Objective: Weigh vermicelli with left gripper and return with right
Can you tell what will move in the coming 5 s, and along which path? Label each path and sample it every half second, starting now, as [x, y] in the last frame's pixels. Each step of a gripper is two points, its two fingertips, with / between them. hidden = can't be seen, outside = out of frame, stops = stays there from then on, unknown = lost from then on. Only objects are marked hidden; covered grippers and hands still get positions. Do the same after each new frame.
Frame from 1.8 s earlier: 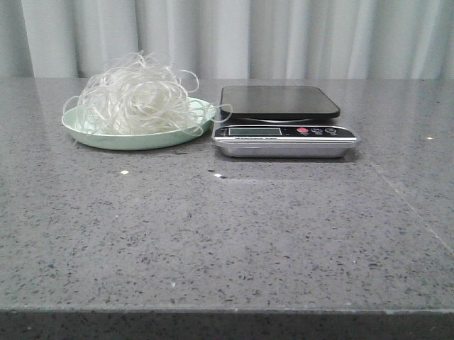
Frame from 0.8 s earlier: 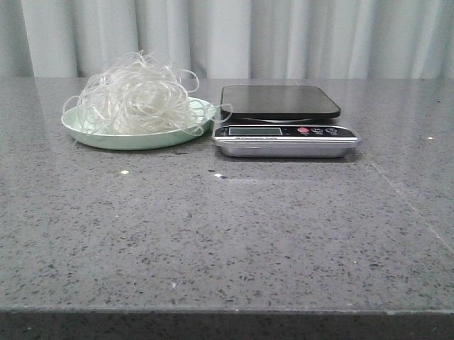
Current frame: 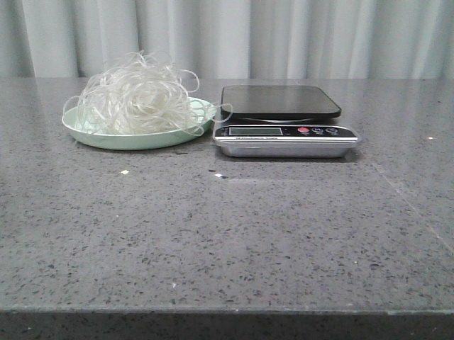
white vermicelli bundle: [138, 100] [138, 100] [138, 103] [158, 66] [220, 43] [281, 69] [279, 73] stops
left gripper: outside outside [86, 59]/[146, 61] outside outside [256, 33]/[292, 30] [251, 19]/[306, 12] outside outside outside outside

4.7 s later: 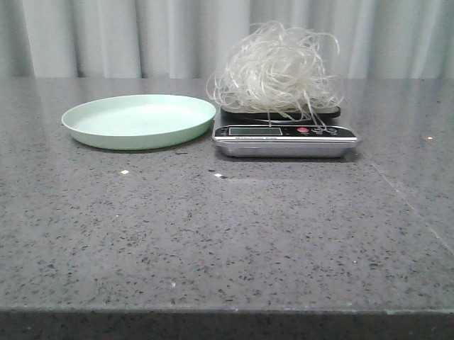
white vermicelli bundle: [279, 73] [279, 73] [279, 73] [279, 73] [278, 76] [274, 79] [233, 49] [165, 84] [145, 98] stops
right gripper: outside outside outside outside [257, 32]/[314, 33] [249, 78]/[286, 69] [209, 27]/[238, 23] [139, 66]/[181, 61] [132, 33]/[189, 40] outside outside

